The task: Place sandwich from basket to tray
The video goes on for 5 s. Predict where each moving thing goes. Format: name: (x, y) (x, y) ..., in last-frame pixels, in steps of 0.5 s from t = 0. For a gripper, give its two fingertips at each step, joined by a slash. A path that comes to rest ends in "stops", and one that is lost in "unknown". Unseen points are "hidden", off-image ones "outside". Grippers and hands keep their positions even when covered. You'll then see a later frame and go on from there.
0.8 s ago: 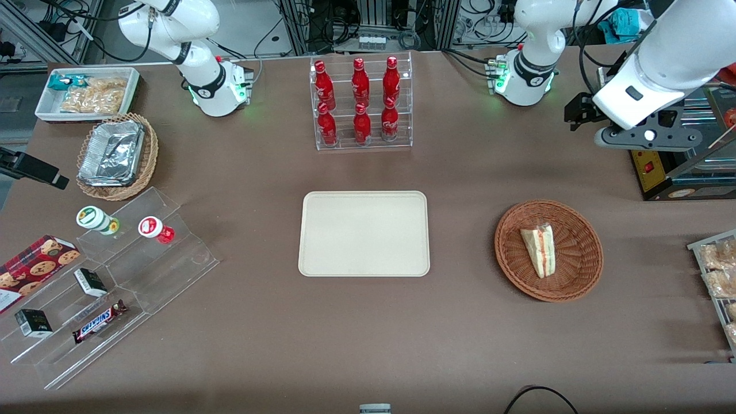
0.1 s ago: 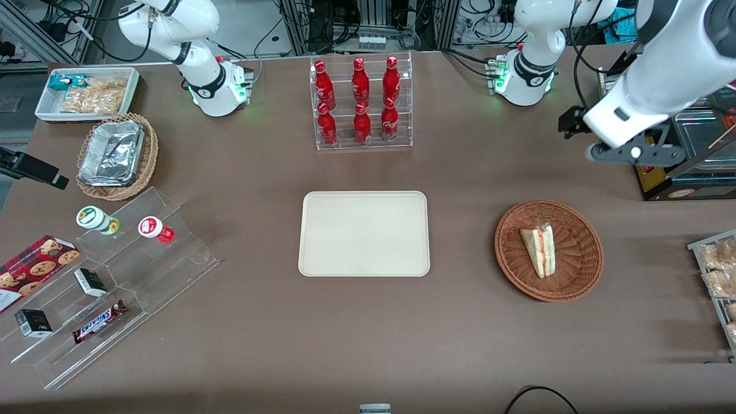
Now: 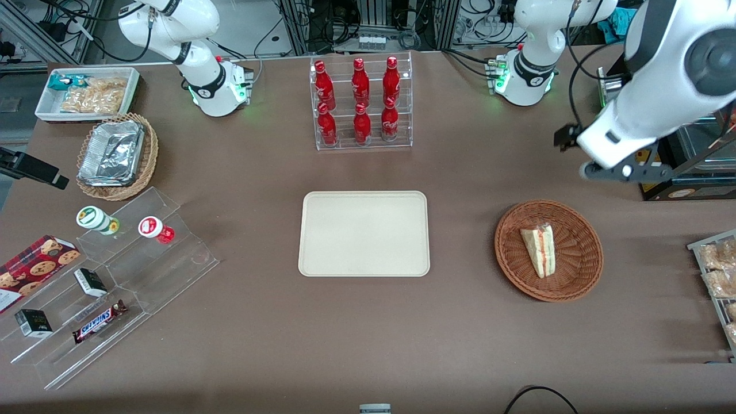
wrapped triangular sandwich: (539, 250) (539, 250) (539, 250) (541, 250) (529, 252) (446, 233) (378, 231) (365, 236) stops
gripper: (564, 148)/(610, 150) (545, 202)/(580, 197) (527, 226)/(555, 214) (532, 239)/(555, 230) (538, 242)/(544, 240) (438, 211)/(444, 210) (369, 208)/(374, 207) (358, 225)/(373, 223) (420, 223)/(460, 213) (551, 195)/(598, 191) (552, 138)/(602, 135)

